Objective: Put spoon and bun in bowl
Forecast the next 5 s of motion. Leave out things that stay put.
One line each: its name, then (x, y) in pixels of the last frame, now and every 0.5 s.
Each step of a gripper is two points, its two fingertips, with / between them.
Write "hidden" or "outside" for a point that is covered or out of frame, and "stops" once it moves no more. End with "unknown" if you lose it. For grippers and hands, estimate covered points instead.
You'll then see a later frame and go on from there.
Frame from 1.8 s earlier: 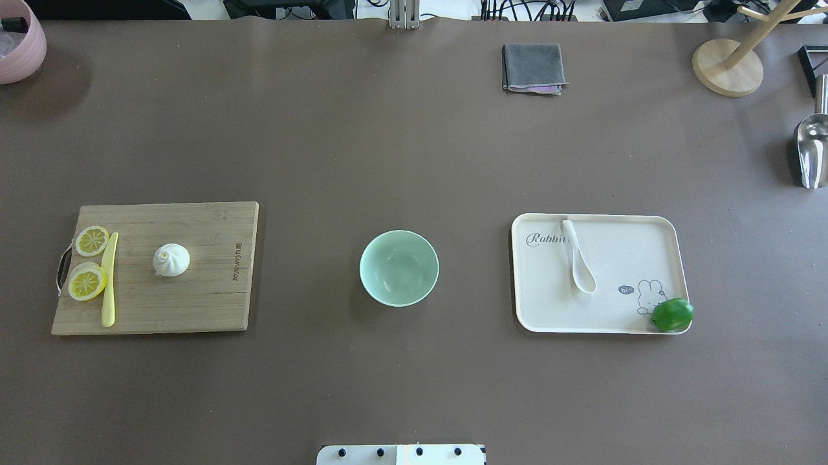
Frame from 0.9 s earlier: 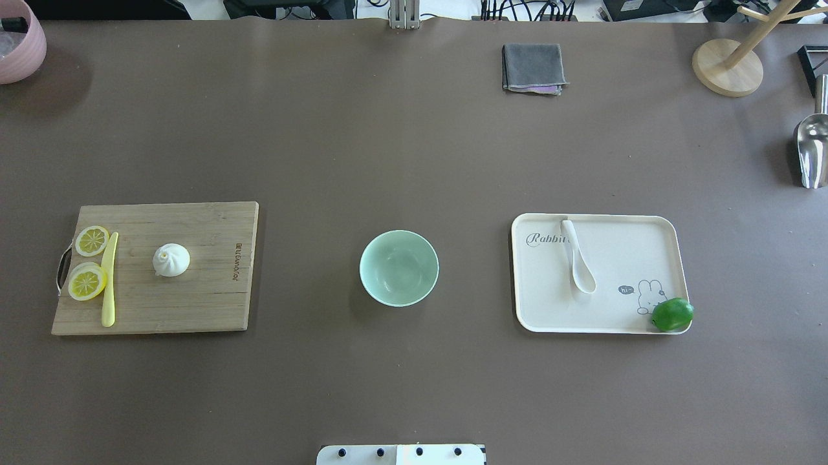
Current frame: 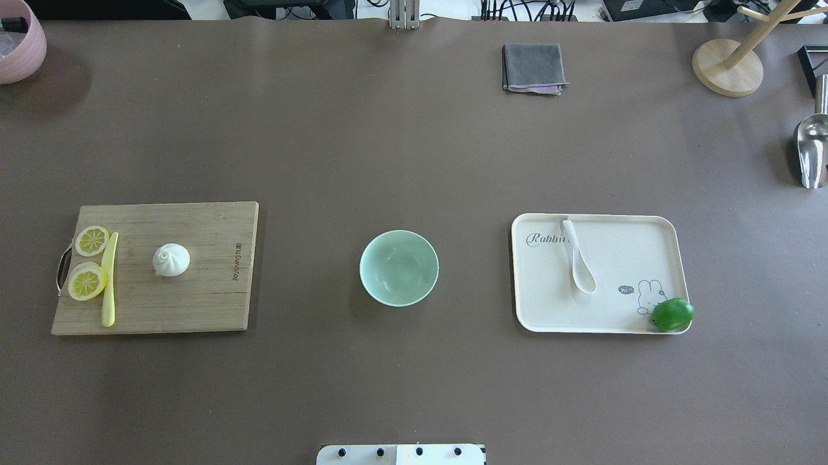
white ceramic spoon: (580, 260) (580, 260) (580, 260) (580, 260) (579, 259) (578, 258) hidden hidden hidden hidden (404, 253)
robot's left gripper: outside outside outside outside outside outside outside outside outside (22, 199)/(50, 216) (124, 223)/(156, 244)
robot's right gripper: (807, 169)/outside (683, 182)/(727, 173) (581, 234)/(627, 226) (562, 256)/(602, 248) (558, 250)/(584, 244) (559, 238)/(566, 237) (470, 226)/(479, 228) (404, 236)/(412, 239) (388, 220)/(429, 233) (450, 187)/(503, 192) (560, 163)/(613, 155)

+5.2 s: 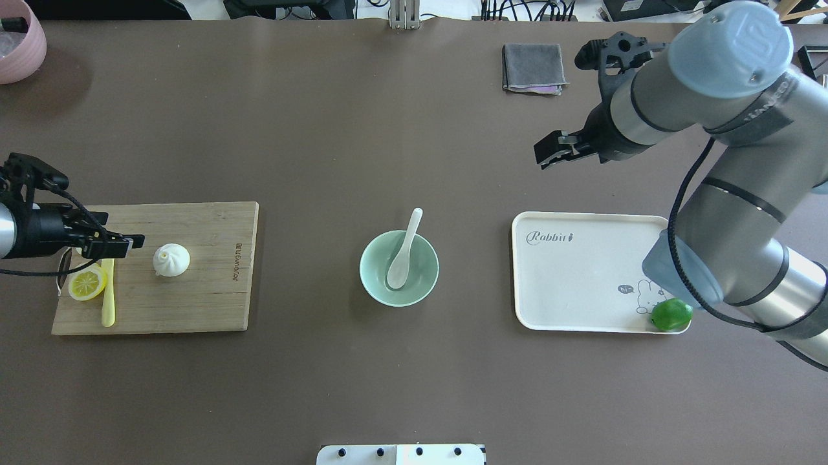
white steamed bun: (171, 260) (171, 260) (235, 238) (336, 252) (391, 273) (404, 282) stops
robot's left gripper: (138, 231)/(170, 252) (162, 243)/(184, 257) (226, 228)/(233, 232) (336, 243)/(342, 245) (391, 253)/(396, 254) (369, 249)/(407, 255) (269, 201)/(305, 206) (104, 171)/(137, 185) outside outside outside
robot's right gripper: (578, 162)/(630, 152) (593, 162)/(643, 151) (594, 162)/(644, 151) (594, 162)/(644, 151) (593, 161)/(643, 151) (596, 161)/(646, 151) (645, 149)/(695, 137) (801, 158)/outside outside outside outside

